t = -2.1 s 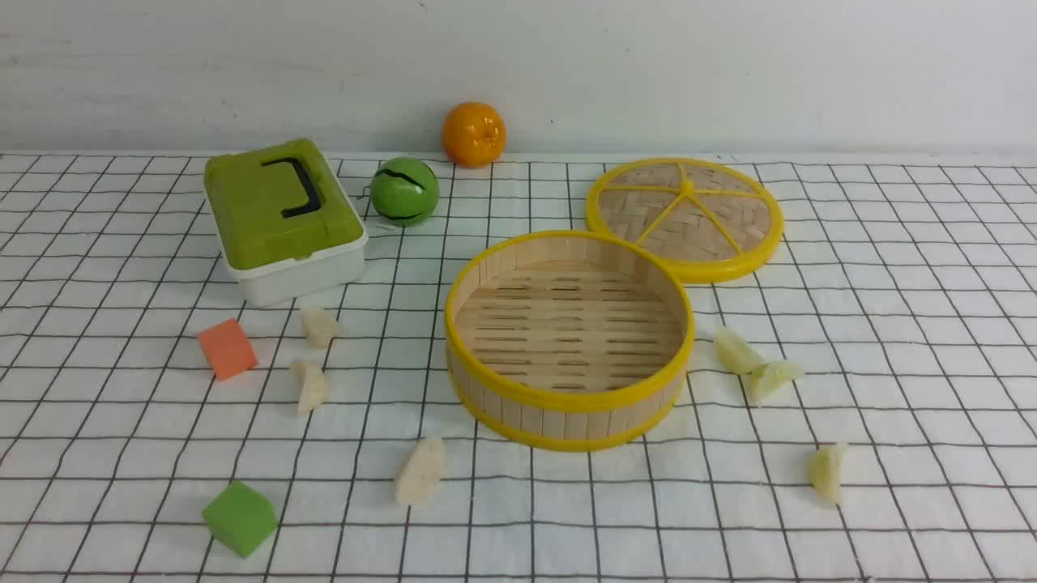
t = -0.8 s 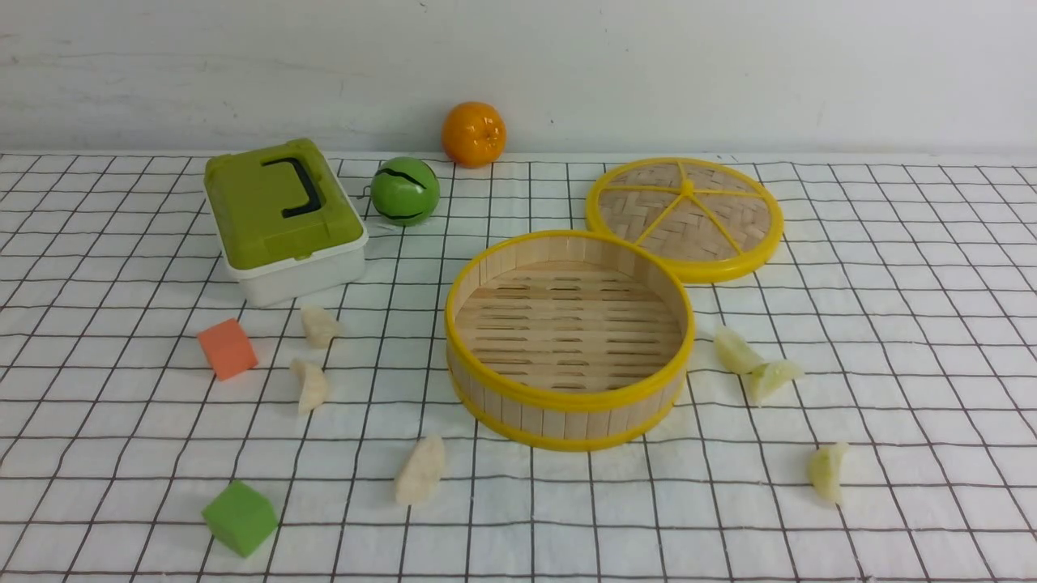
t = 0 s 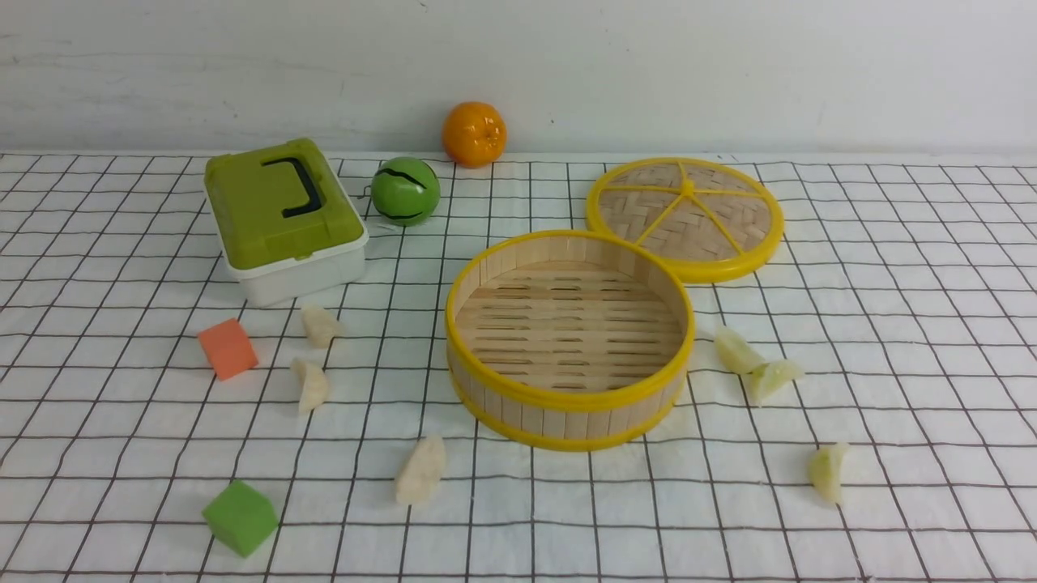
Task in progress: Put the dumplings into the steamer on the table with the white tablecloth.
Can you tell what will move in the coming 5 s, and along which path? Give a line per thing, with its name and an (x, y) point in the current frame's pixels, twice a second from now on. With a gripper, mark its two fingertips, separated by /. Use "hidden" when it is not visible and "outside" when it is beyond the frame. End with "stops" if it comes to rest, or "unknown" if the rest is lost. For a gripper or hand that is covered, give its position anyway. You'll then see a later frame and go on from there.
robot's left gripper: outside outside outside outside outside outside (90, 351)/(90, 351) (266, 331)/(266, 331) (274, 307)/(274, 307) (294, 350)/(329, 341) (297, 384)/(327, 377)
robot's right gripper: outside outside outside outside outside outside outside outside outside outside (1017, 496)/(1021, 496)

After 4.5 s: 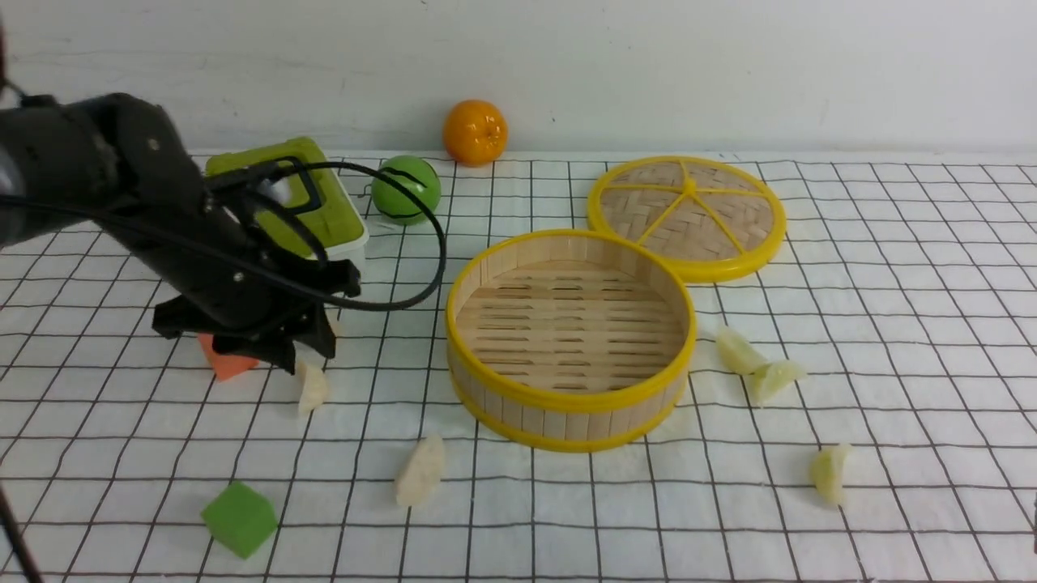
white dumpling: (309, 384) (319, 376) (407, 327) (533, 286) (528, 318) stops
white dumpling: (319, 325) hidden hidden (319, 325) (319, 326) (320, 327) (321, 328) (382, 302) (510, 252) (569, 316) (574, 312)
robot's left gripper: (294, 350)/(329, 341) (297, 384)/(327, 377) (405, 283)/(426, 280) (535, 297)/(555, 296) (507, 270)/(565, 269) (314, 256)/(367, 249) (312, 339)/(356, 328) (316, 340)/(346, 337) (524, 262)/(556, 263) (568, 322)/(597, 328) (564, 315)/(613, 324)
robot's right gripper: outside (1017, 496)/(1021, 496) (1015, 491)/(1021, 491) (1007, 495)/(1015, 495) (1005, 495)/(1015, 495) (931, 574)/(933, 574) outside outside (882, 579)/(886, 577) stops

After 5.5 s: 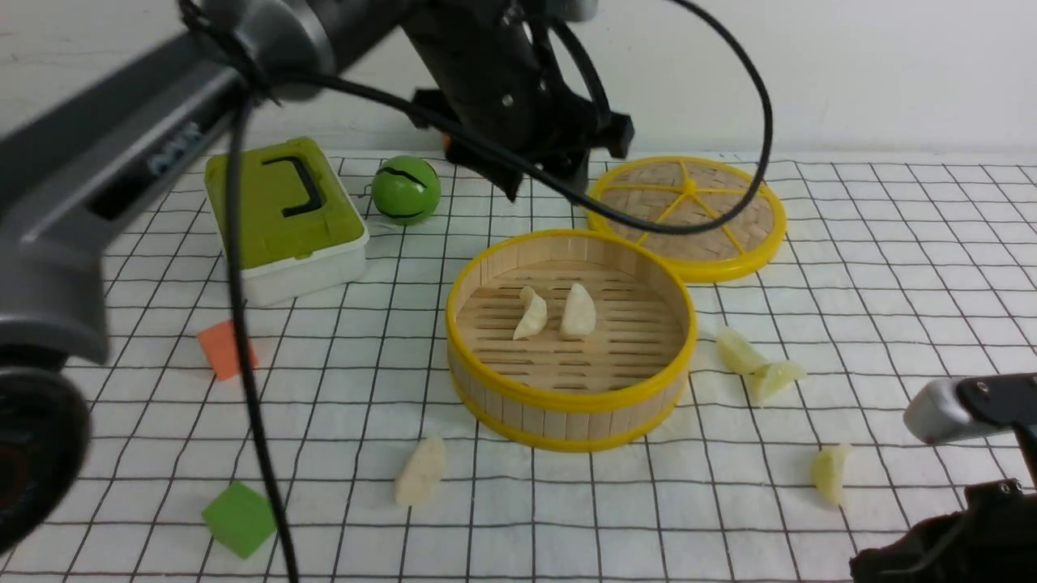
pale green dumpling: (828, 471) (828, 471) (834, 476) (783, 459) (631, 401) (537, 365) stops
pale green dumpling: (773, 381) (773, 381) (773, 381) (773, 381) (773, 381) (773, 381) (773, 381) (773, 381) (769, 376) (660, 331) (571, 359)
robot's left gripper: (529, 168)/(588, 176) (377, 168)/(440, 180) (302, 428)/(362, 441) (124, 281)/(201, 290) (157, 327)/(226, 333) (221, 327)/(279, 328) (247, 365)/(296, 366) (277, 392)/(322, 394) (276, 396)/(322, 399) (313, 390)/(356, 392) (359, 436)/(402, 440)
robot's right gripper: (857, 578)/(865, 576) (819, 490)/(862, 485) (803, 440)/(854, 438) (799, 450)/(824, 449) (506, 308)/(528, 305) (497, 345)/(530, 347) (593, 253)/(640, 259) (745, 379)/(794, 387) (772, 376)/(797, 374) (589, 334)/(609, 328) (543, 361)/(562, 356)

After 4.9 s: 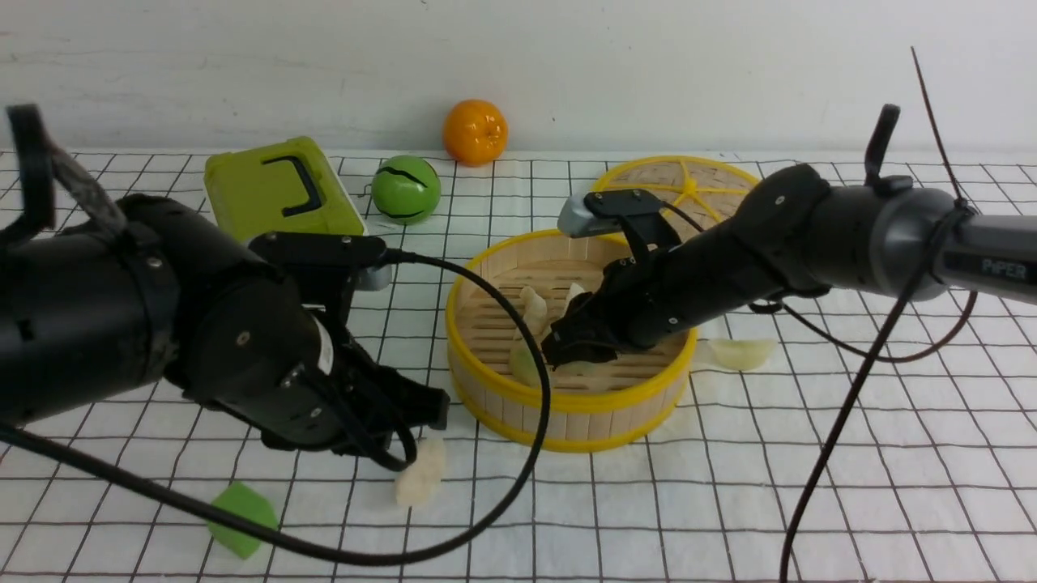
white dumpling: (420, 470) (420, 470) (420, 470) (494, 389) (595, 292) (612, 310) stops
pale green dumpling: (742, 353) (742, 353) (742, 353) (742, 353) (742, 353) (742, 353) (742, 353) (742, 353) (746, 345) (756, 325) (766, 305)
robot's left gripper: (354, 427)/(395, 430) (386, 446)/(438, 459) (408, 473)/(444, 484) (478, 351)/(511, 357) (598, 297)/(628, 294) (622, 311)/(651, 305) (613, 315)/(662, 305) (595, 157)/(654, 155) (294, 43)/(295, 43) (112, 487)/(112, 487) (94, 502)/(94, 502)
robot's right gripper: (545, 354)/(563, 349) (557, 319)/(600, 314) (697, 186)/(731, 181) (869, 295)/(869, 294) (861, 377)/(863, 377) (848, 368)/(851, 367) (831, 365)/(835, 364) (821, 329)/(826, 326) (753, 330)/(794, 296) (716, 365)/(734, 341) (737, 332)/(760, 316)

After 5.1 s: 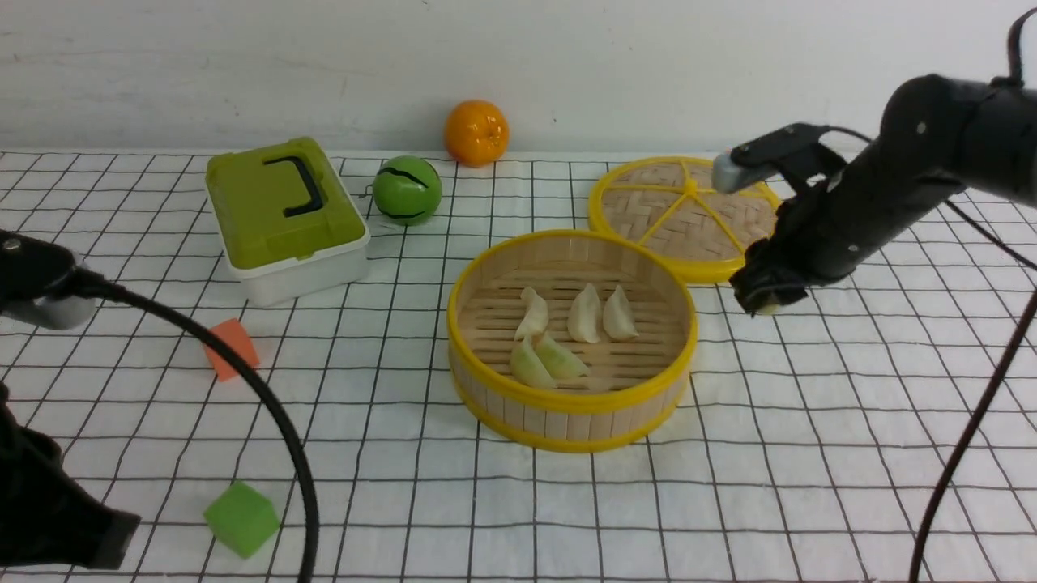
pale green dumpling: (768, 301) hidden hidden hidden (593, 351) stops
robot's left gripper: (69, 492)/(69, 492) outside (47, 486)/(47, 486) (47, 485)/(47, 485) (45, 485)/(47, 485) (45, 485)/(48, 485) (58, 472)/(62, 472) stops
robot's right gripper: (740, 303)/(766, 290) (579, 297)/(607, 289) (560, 322)/(587, 312) (561, 327)/(587, 315) (562, 337)/(590, 322) (567, 294)/(608, 267) (850, 42)/(850, 42) outside outside outside outside

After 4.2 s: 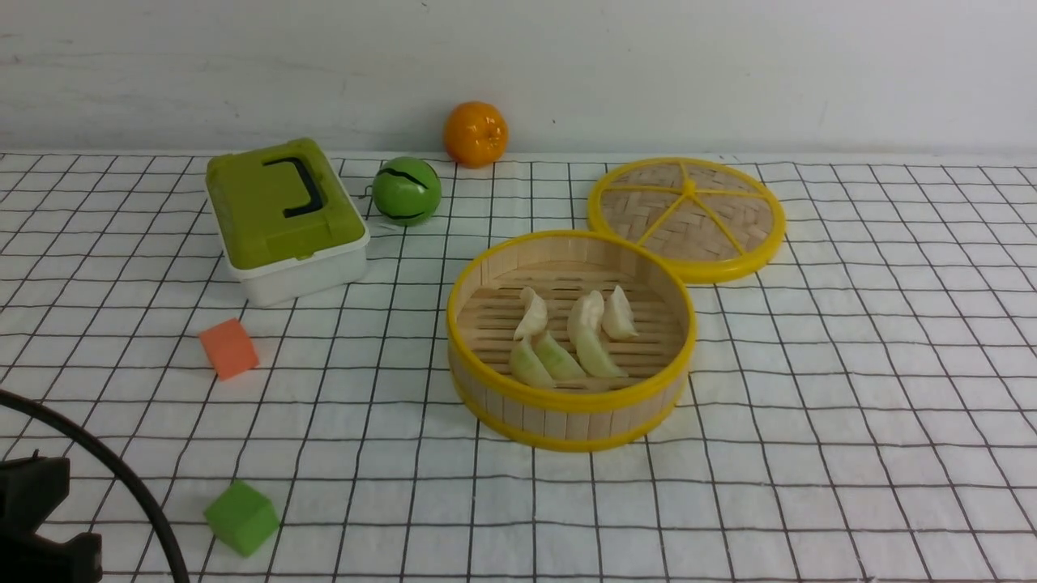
robot's left gripper: (55, 471)/(65, 472) (55, 471)/(65, 472) (52, 473)/(64, 474) (50, 474)/(64, 476) (48, 475)/(64, 476) outside outside outside stops

